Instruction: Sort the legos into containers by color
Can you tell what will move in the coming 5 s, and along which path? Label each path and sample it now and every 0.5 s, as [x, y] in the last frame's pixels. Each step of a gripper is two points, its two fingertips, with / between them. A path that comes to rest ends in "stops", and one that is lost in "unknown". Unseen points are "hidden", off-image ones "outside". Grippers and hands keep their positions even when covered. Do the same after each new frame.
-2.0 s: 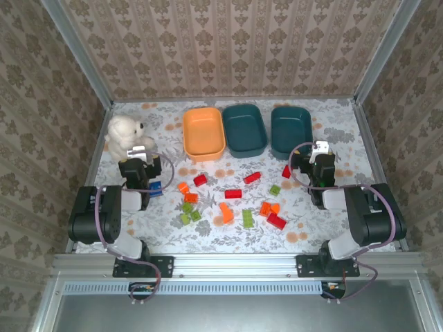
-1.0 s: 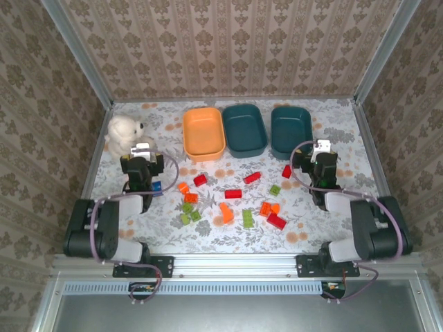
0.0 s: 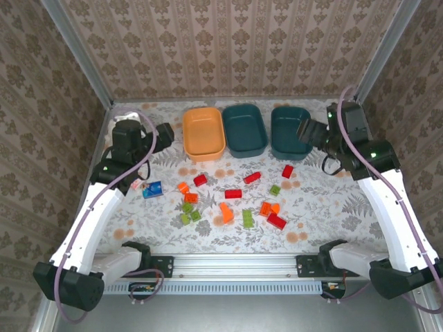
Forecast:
small red lego brick: [287, 172] [287, 172] [287, 172] [288, 163] [288, 155] [289, 146] [290, 142] [290, 140] hidden [290, 140] [290, 140]
robot's left gripper: [140, 137]/[165, 128] [178, 156]/[201, 155] [196, 163]/[218, 164] [195, 162]/[217, 163] [195, 162]/[217, 163] [198, 154]/[220, 154] [194, 152]/[216, 150] [181, 162]/[205, 158] [163, 201]/[184, 193] [170, 224]/[183, 215] [174, 223]/[187, 215]
robot's right gripper: [306, 128]/[332, 138] [284, 170]/[307, 175] [280, 172]/[297, 178] [280, 169]/[293, 173] [282, 169]/[289, 172] [288, 143]/[295, 145] [286, 135]/[293, 137] [284, 131]/[297, 136] [243, 145]/[258, 144] [241, 186]/[254, 184] [236, 193]/[248, 191]

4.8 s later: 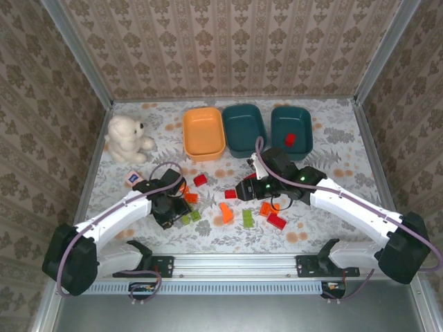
small green lego brick: [185, 219] [184, 221] [182, 222] [179, 206] hidden hidden [204, 138] stops
robot's left gripper: [173, 223]/[186, 214] [175, 223]/[187, 216] [178, 224]/[186, 220] [176, 206]/[180, 204] [198, 138]/[202, 137] [200, 137]/[204, 136] [198, 138]/[211, 134] [197, 131]/[213, 126] [189, 168]/[207, 168] stops
robot's right gripper: [237, 192]/[249, 190] [235, 194]/[247, 192] [234, 193]/[246, 191] [238, 189]/[249, 187] [252, 167]/[263, 169] [259, 169]/[270, 172] [266, 179]/[278, 182] [280, 191]/[292, 198] [276, 198]/[286, 208] [271, 205]/[280, 214] [273, 209]/[278, 214]

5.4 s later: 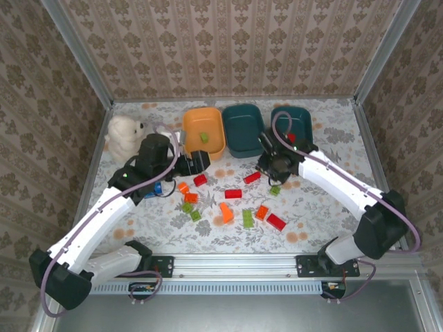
robot's left gripper: [191, 161]/[208, 158] [183, 151]/[200, 145] [176, 159]/[194, 153] [175, 168]/[193, 164] [181, 179]/[198, 177] [185, 184]/[203, 183] [157, 192]/[175, 186] [142, 202]/[161, 194] stops
robot's right gripper: [262, 170]/[269, 174] [240, 135]/[246, 137] [238, 137]/[251, 142] [243, 107]/[258, 112] [263, 167]/[278, 168] [255, 178]/[270, 178] [199, 185]/[220, 178] [196, 176]/[212, 177] [197, 172]/[210, 181] [200, 174]/[210, 183] [201, 177]/[209, 185]

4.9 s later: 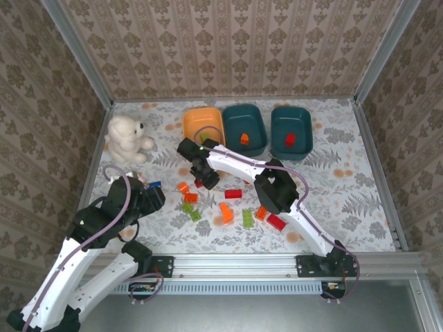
small red lego brick: [200, 182] [199, 183] [250, 151] [281, 138] [282, 145] [283, 147] [283, 147] hidden hidden hidden hidden
small orange lego brick: [183, 187] [183, 187] [183, 187] [183, 187] [183, 187] [183, 187] [183, 188] [185, 188] [187, 186] [207, 164] [236, 138]
robot's left gripper: [140, 202]/[159, 194] [141, 201]/[160, 194] [166, 186]/[184, 181] [193, 165]/[210, 162] [195, 164]/[212, 161] [176, 173]/[194, 167] [167, 189]/[183, 178] [176, 191]/[190, 182] [182, 188]/[189, 184] [203, 150]/[210, 147] [235, 138]/[241, 137]
robot's right gripper: [201, 177]/[209, 185] [201, 179]/[205, 183] [240, 143]/[245, 147] [287, 132]/[292, 135] [281, 144]/[286, 147] [277, 135]/[291, 142] [247, 150]/[265, 151] [244, 175]/[260, 174] [243, 176]/[259, 175] [259, 163]/[275, 166] [272, 154]/[289, 161]

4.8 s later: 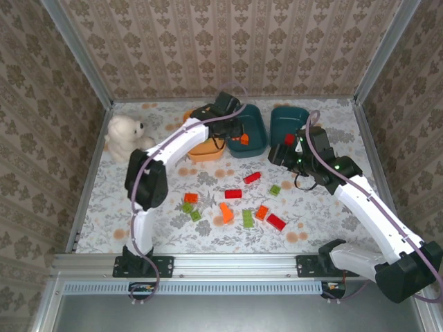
small orange lego brick: [235, 136] [237, 140] [240, 143] [243, 147] [243, 147] [243, 147] [243, 147] [243, 147] [243, 147] hidden hidden
robot's left gripper: [231, 133]/[238, 132] [237, 141]/[243, 140] [236, 142]/[247, 142] [234, 136]/[247, 135] [197, 158]/[212, 154] [172, 208]/[189, 200] [167, 207]/[183, 197] [161, 209]/[176, 198] stops
robot's right gripper: [272, 154]/[288, 161] [275, 155]/[291, 162] [275, 155]/[291, 162] [274, 156]/[291, 162] [268, 163]/[285, 166] [244, 183]/[260, 182] [246, 192]/[263, 192] [231, 195]/[248, 189] [229, 196]/[241, 184] [228, 196]/[237, 186] [233, 190]/[236, 187]

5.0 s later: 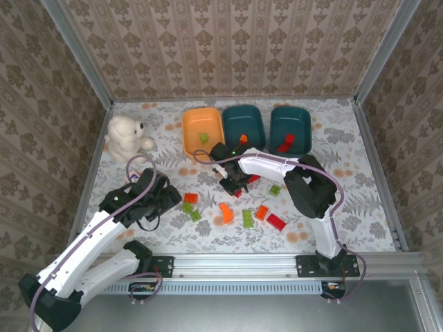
long red lego brick: [234, 190] [256, 175] [278, 160] [300, 145] stops
rectangular orange lego brick: [262, 212] [262, 212] [262, 212] [262, 212] [262, 212] [262, 212] [262, 212] [262, 212] [257, 203] [251, 192] hidden
robot's left gripper: [159, 208]/[175, 197] [173, 191]/[190, 183] [190, 172]/[207, 167] [198, 170]/[215, 169] [208, 175]/[224, 180] [229, 192]/[243, 203] [253, 203]/[265, 214] [256, 206]/[267, 215] [254, 207]/[263, 213] [253, 205]/[259, 210] [238, 138]/[245, 139]
robot's right gripper: [233, 190]/[237, 187] [275, 140]/[280, 139] [296, 137]/[301, 138] [296, 143]/[306, 144] [292, 123]/[305, 125] [280, 166]/[294, 169] [300, 180]/[314, 185] [304, 181]/[319, 186] [304, 180]/[319, 186] [302, 179]/[317, 184] [295, 173]/[310, 179]

